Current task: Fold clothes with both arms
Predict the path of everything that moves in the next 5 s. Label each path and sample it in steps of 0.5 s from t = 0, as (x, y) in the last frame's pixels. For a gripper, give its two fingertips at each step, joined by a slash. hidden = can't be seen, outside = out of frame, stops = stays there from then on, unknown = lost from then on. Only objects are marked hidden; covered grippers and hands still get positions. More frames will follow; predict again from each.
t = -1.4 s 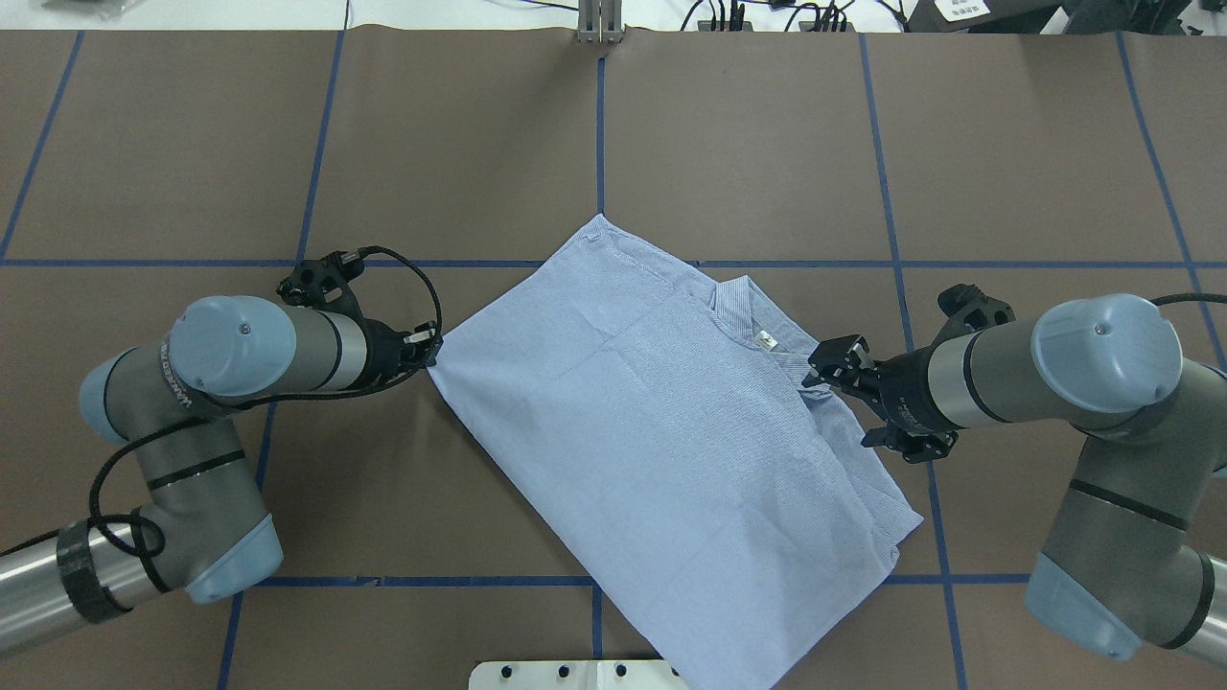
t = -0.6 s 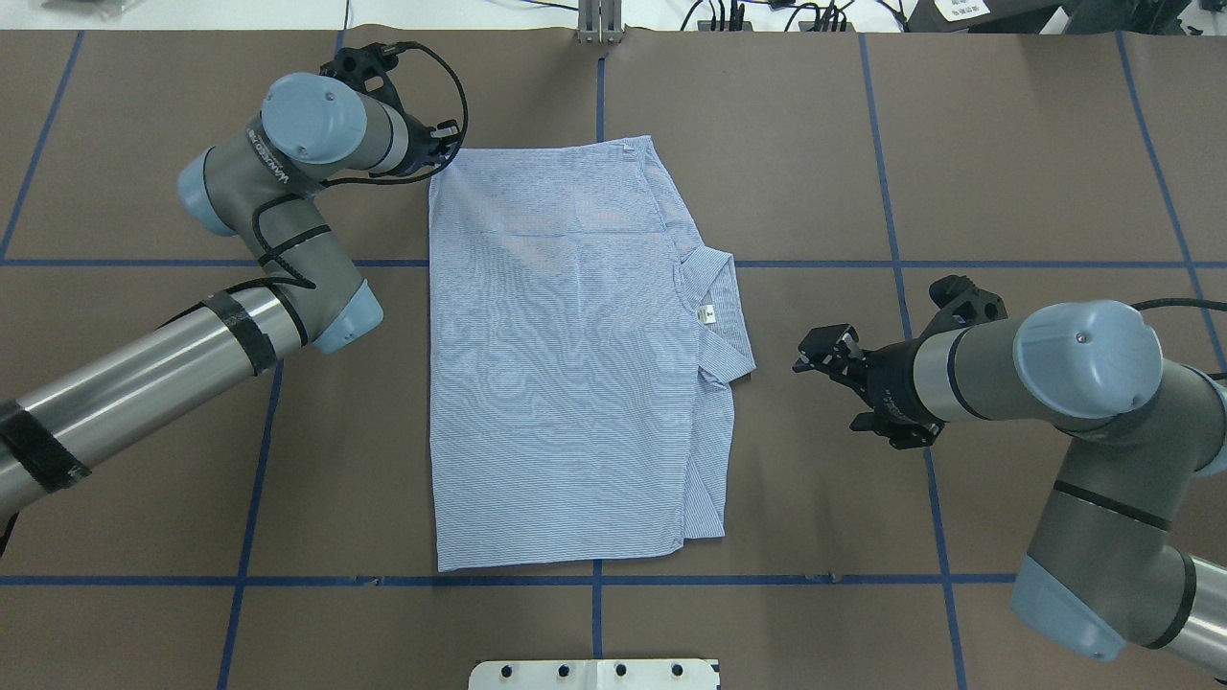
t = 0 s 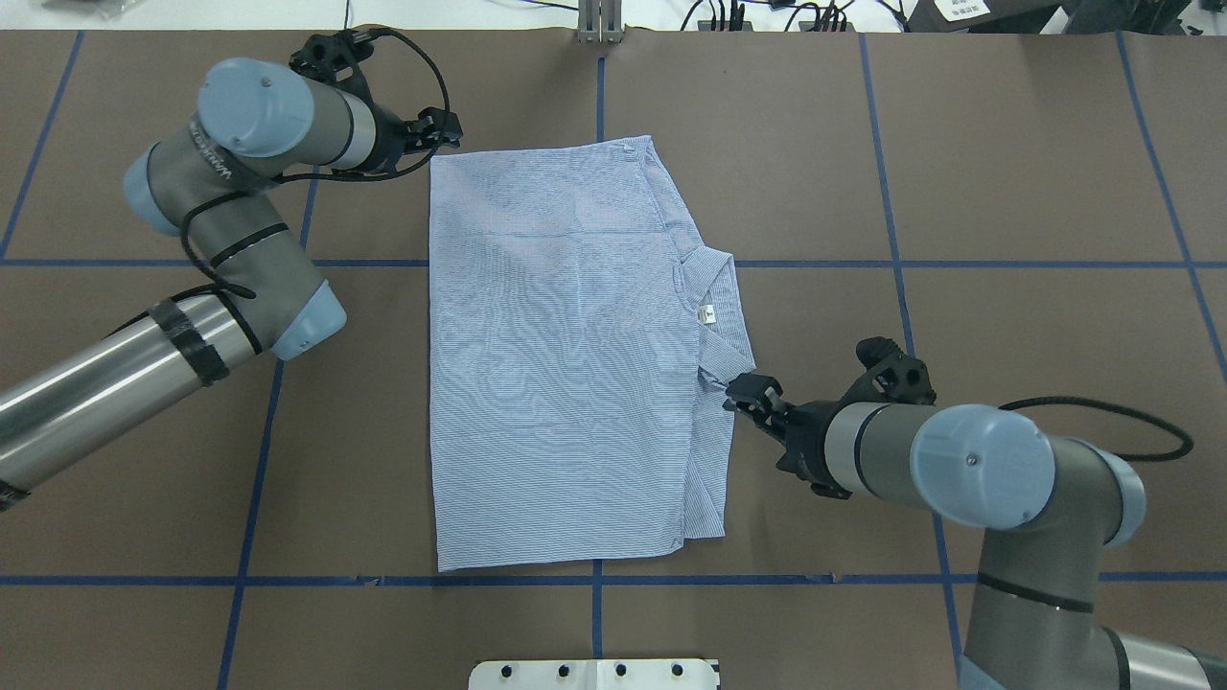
robot's left gripper: (402, 162)/(455, 142) (367, 173)/(426, 150) (367, 174)/(425, 150) (368, 175)/(425, 150) (367, 175)/(425, 150) (368, 176)/(425, 149) (368, 200)/(423, 169) (392, 378)/(444, 336) (405, 507)/(455, 464) (425, 542)/(468, 505) (432, 550)/(466, 521)
robot's right gripper: (733, 402)/(782, 455) (675, 471)/(722, 530) (656, 493)/(698, 555) (659, 485)/(699, 544) (660, 487)/(695, 540) (670, 506)/(677, 516) (669, 511)/(670, 513) (671, 515)/(672, 518) stops

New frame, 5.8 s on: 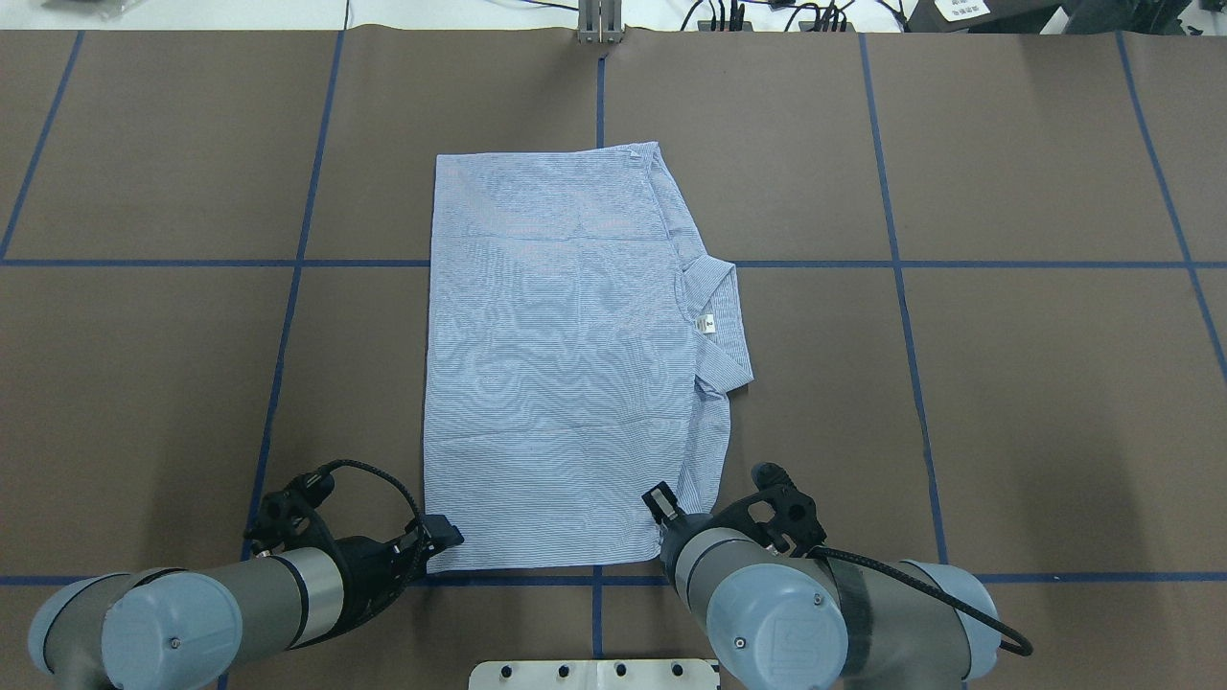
light blue striped shirt: (569, 358) (569, 358) (569, 379) (567, 362) (564, 330) (560, 297) (561, 271) (555, 248) stops
robot's left gripper: (424, 563)/(459, 533) (440, 555)/(450, 547) (426, 553)/(427, 553) (419, 492)/(420, 491) (432, 310)/(432, 309) (439, 243)/(440, 242) (430, 201)/(431, 200) (430, 162)/(431, 161) (372, 135)/(418, 102) (285, 109)/(341, 91) (89, 83)/(149, 96)
robot's right gripper: (668, 522)/(669, 524) (668, 522)/(669, 524) (666, 524)/(667, 526) (685, 474)/(687, 477) (677, 307)/(679, 310) (637, 208)/(638, 210) (632, 177)/(634, 179) (612, 132)/(640, 165) (624, 99)/(669, 148) (752, 108)/(809, 140) (989, 86)/(1064, 96)

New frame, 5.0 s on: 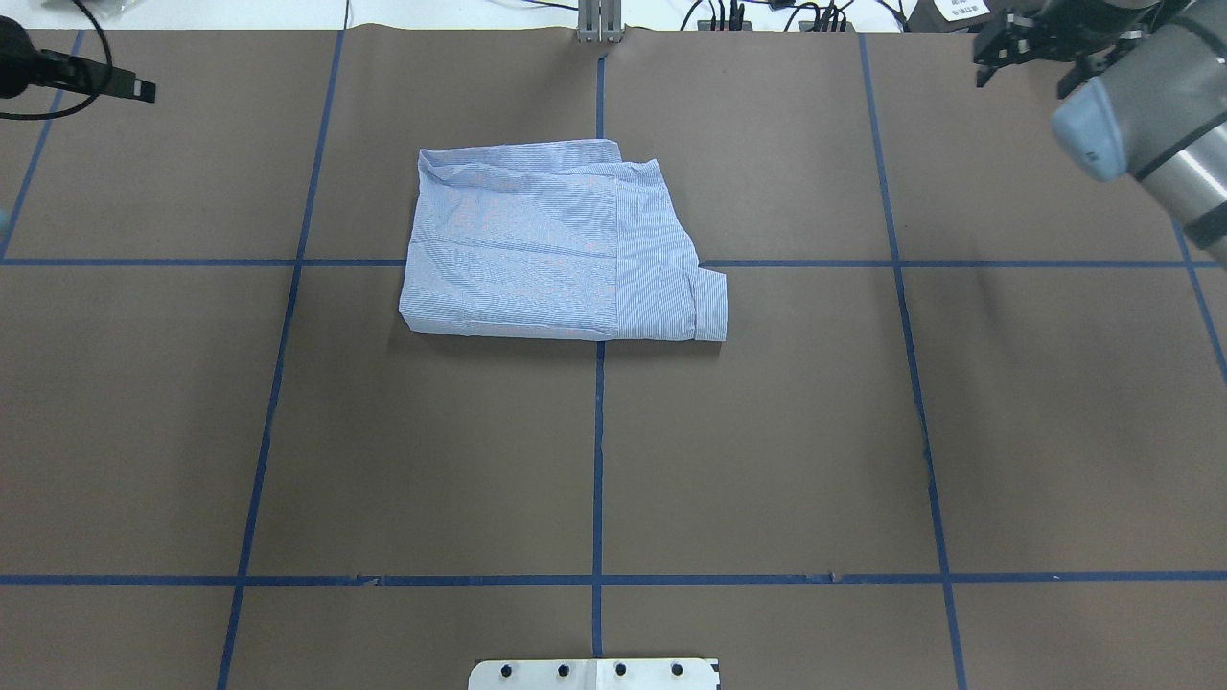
robot's left gripper: (94, 83)/(155, 95) outside outside outside outside outside stops
robot's right gripper: (983, 86)/(1057, 96) (1188, 133)/outside (1217, 154)/outside outside outside outside outside outside outside stops

